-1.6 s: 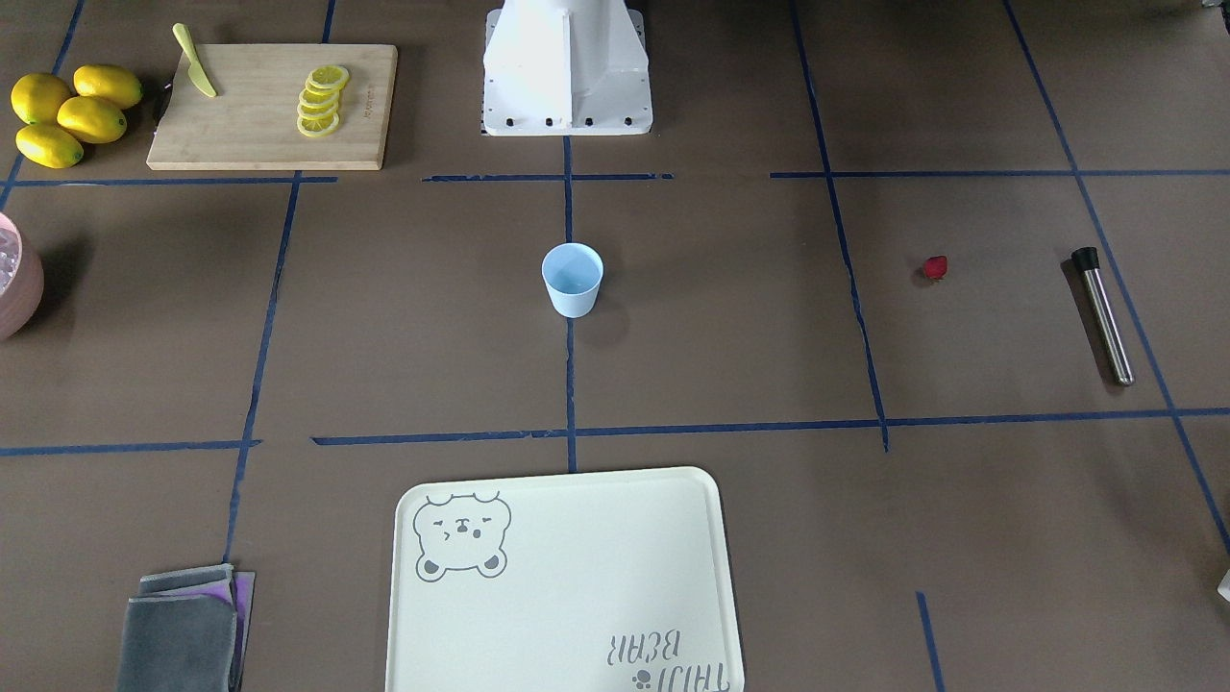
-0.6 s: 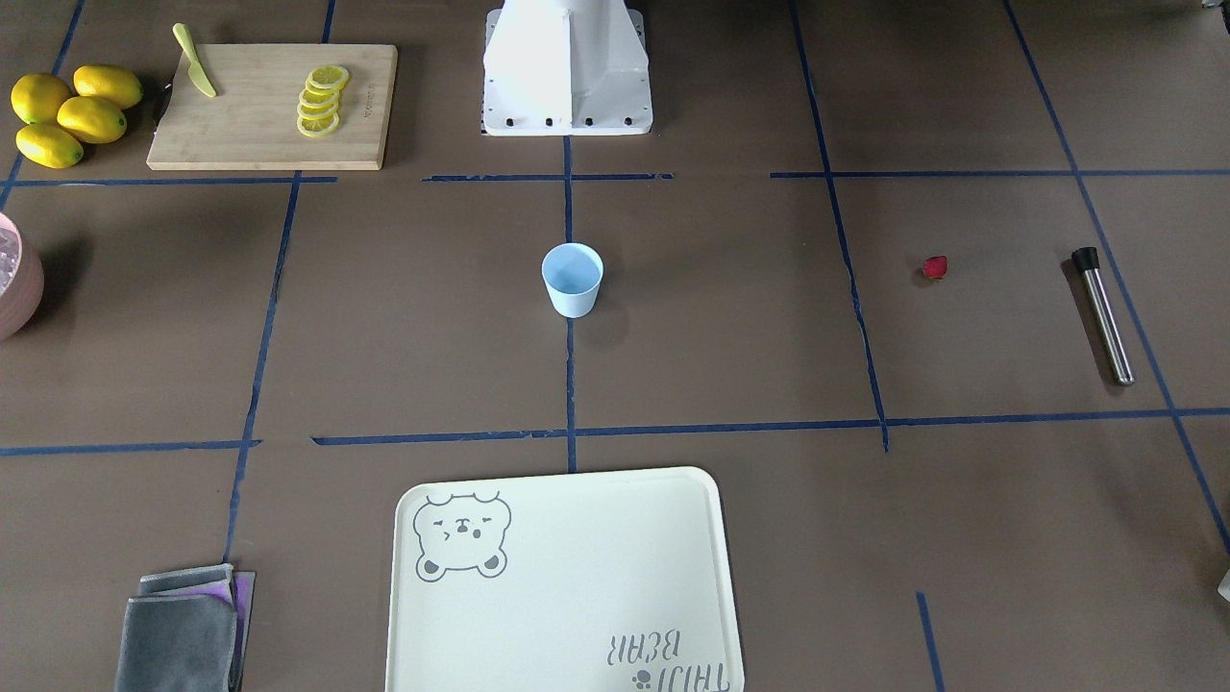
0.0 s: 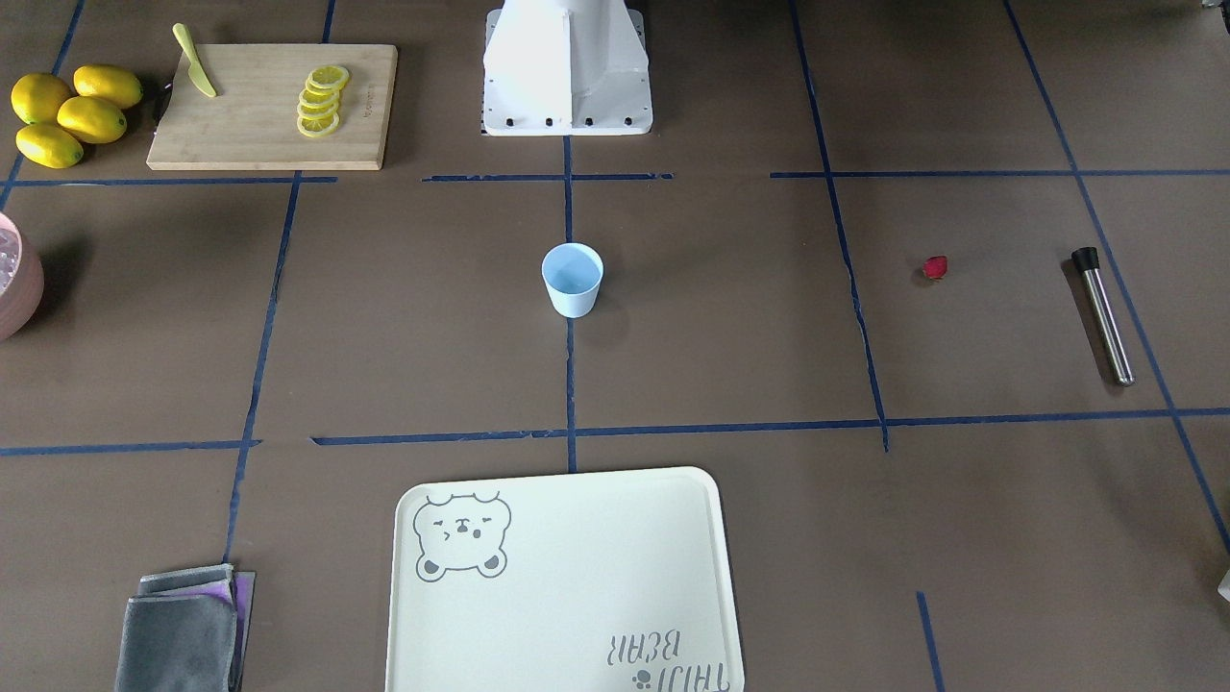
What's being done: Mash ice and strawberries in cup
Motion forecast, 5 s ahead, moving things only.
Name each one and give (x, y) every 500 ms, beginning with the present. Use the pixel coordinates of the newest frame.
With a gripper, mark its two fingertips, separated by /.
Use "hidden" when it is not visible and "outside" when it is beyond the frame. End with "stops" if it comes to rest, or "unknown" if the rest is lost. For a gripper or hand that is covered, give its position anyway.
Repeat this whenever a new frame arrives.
clear ice cube: hidden hidden hidden hidden hidden hidden hidden hidden hidden (430, 240) (493, 249)
robot's right gripper: outside outside outside outside outside outside outside outside (181, 260)/(163, 257) (436, 242)/(419, 239) (544, 251)/(526, 248)

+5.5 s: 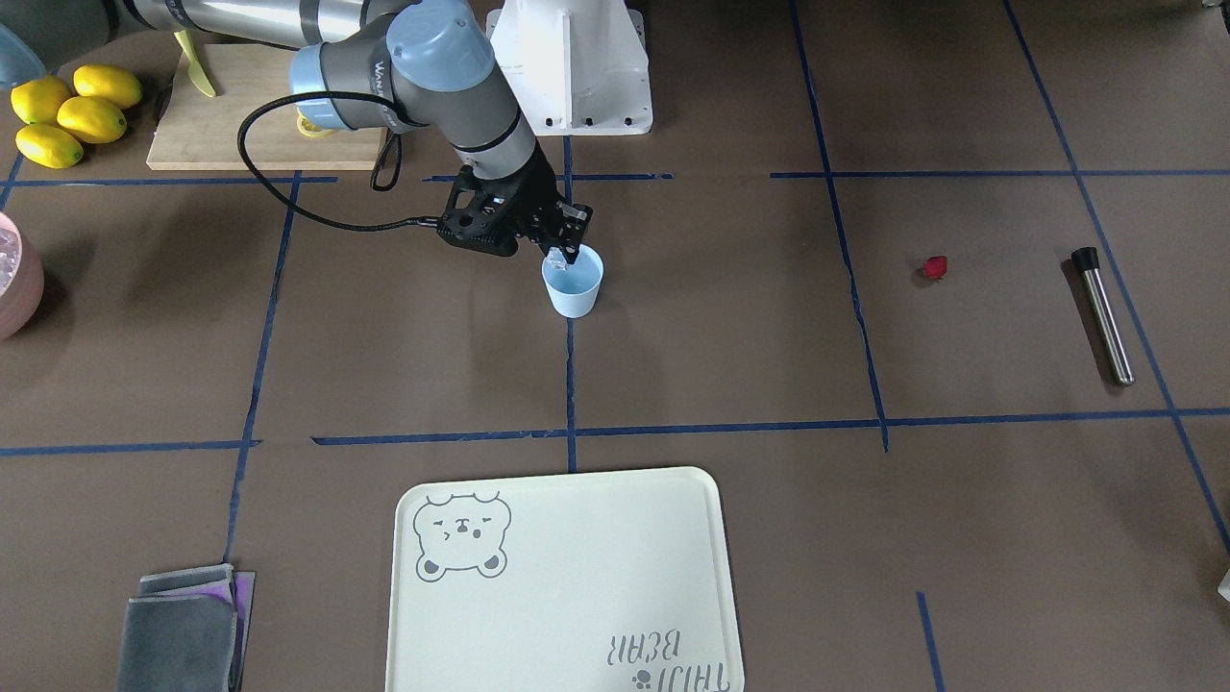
clear ice cube: (559, 258) (566, 271) (573, 285) stops
robot's right gripper: (577, 258)/(559, 255) (599, 261)/(545, 251) (470, 258)/(410, 243) (161, 251)/(95, 246) outside outside outside outside outside outside outside

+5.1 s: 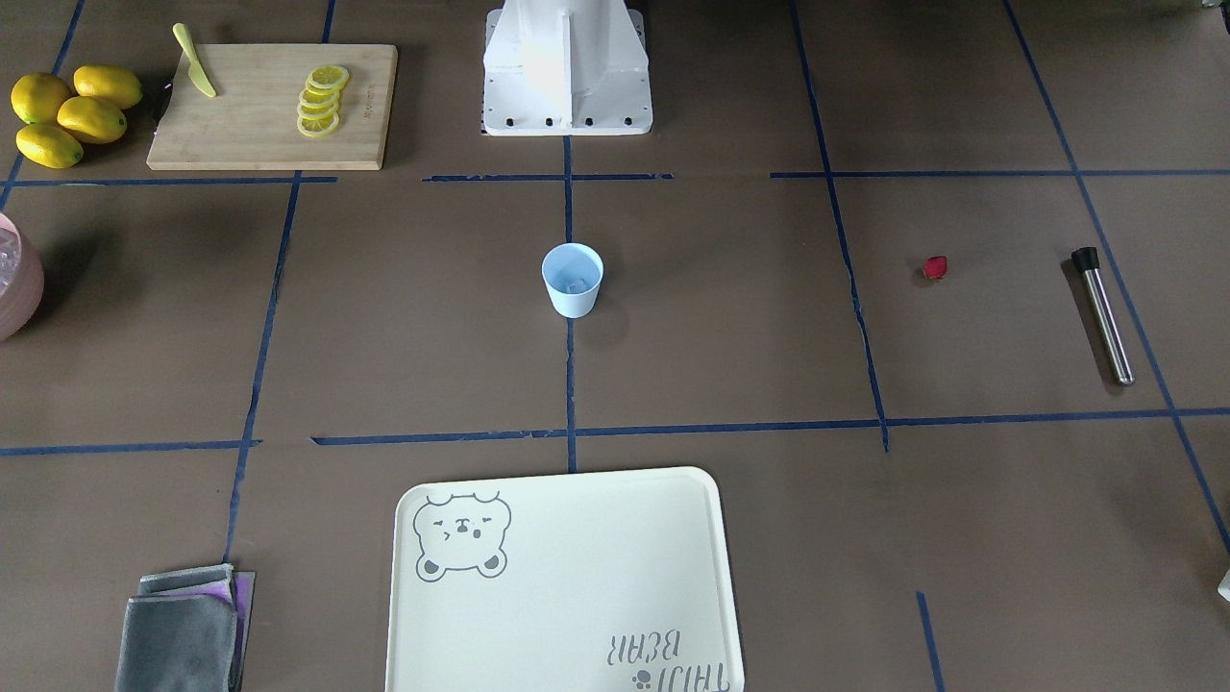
clear ice cube: hidden hidden (355, 258) (499, 255) (562, 268) (571, 286) stops
robot's right gripper: outside (90, 291)/(66, 297) (364, 265)/(344, 267) (538, 256)/(519, 255) (593, 257)/(574, 256) (607, 255)/(561, 251) (537, 246)/(473, 241) (296, 237)/(228, 240) (68, 229)/outside outside outside

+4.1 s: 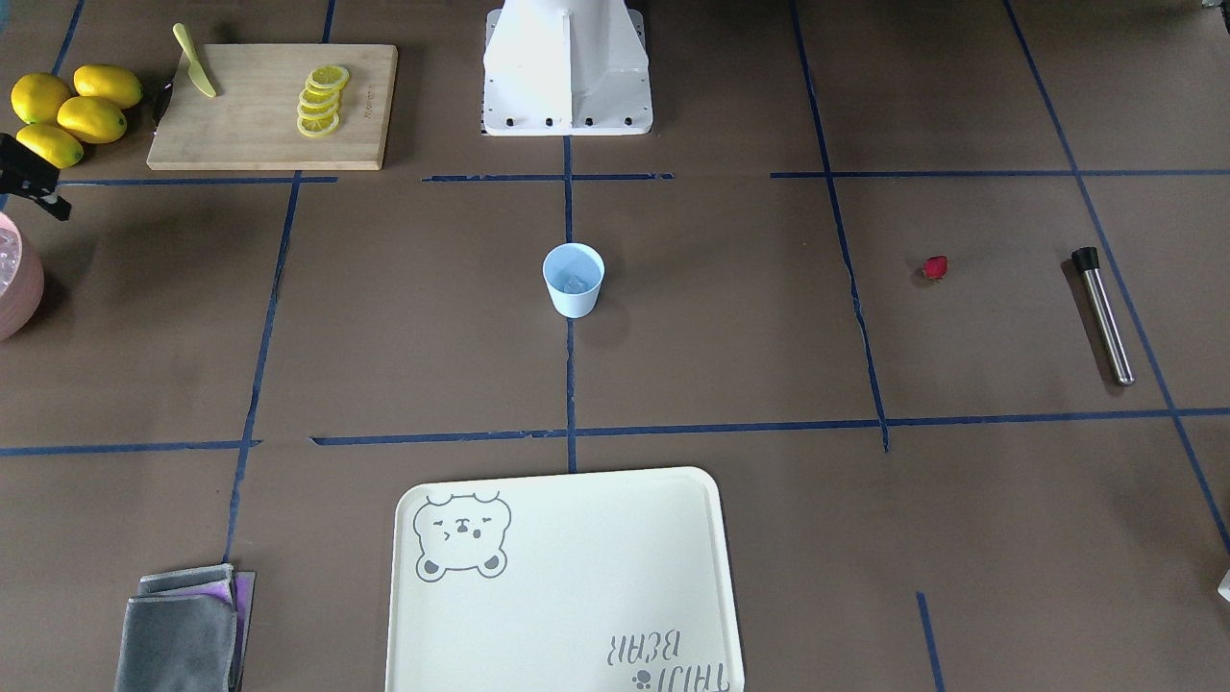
robot's right gripper: (35, 228)/outside outside outside outside outside outside outside outside outside outside (131, 275)/(111, 278)

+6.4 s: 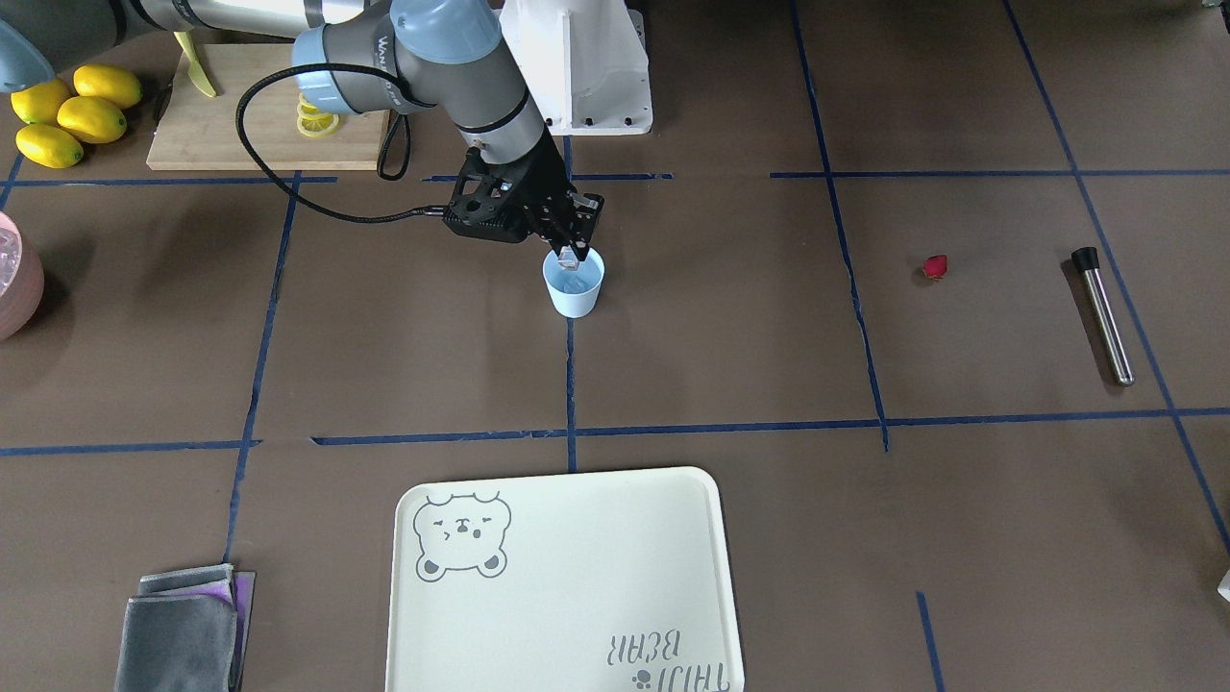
clear ice cube: (567, 258) (569, 270) (572, 283) stops
red strawberry: (934, 267) (934, 267) (934, 267) (934, 267) (934, 267) (934, 267) (934, 267) (934, 267) (934, 267) (914, 262) (839, 260)
robot's left gripper: outside outside outside (1228, 208)/(1164, 196) (1076, 242)/(1014, 231) (992, 259)/(932, 253) (967, 274)/(907, 268) (967, 274)/(909, 269) (964, 273)/(911, 269) (943, 274)/(923, 272) (851, 267)/(832, 264)
robot's right gripper: (589, 251)/(571, 250) (597, 247)/(568, 244) (587, 254)/(529, 247) (397, 274)/(333, 265) (145, 270)/(73, 271) outside outside stops

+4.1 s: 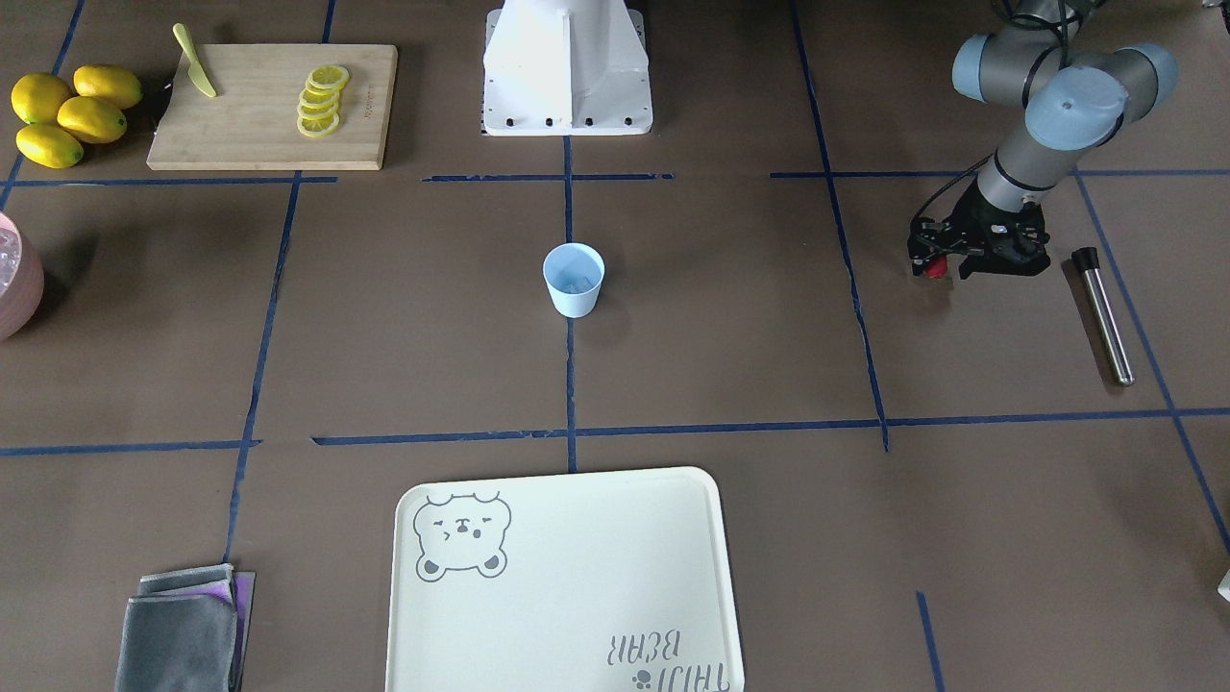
red strawberry: (934, 267) (909, 260) (810, 261) (682, 255) (560, 250) (565, 250) (570, 271) (575, 288) stops
robot's left gripper: (962, 273)/(912, 269) (938, 272)/(918, 270) (816, 268)/(796, 264) (612, 266)/(590, 259) (564, 260)/(542, 253) (569, 261)/(545, 253) (590, 264)/(544, 250) (710, 289)/(656, 271) (958, 317)/(901, 300) (1166, 336)/(1100, 328) (1183, 339)/(1123, 340)

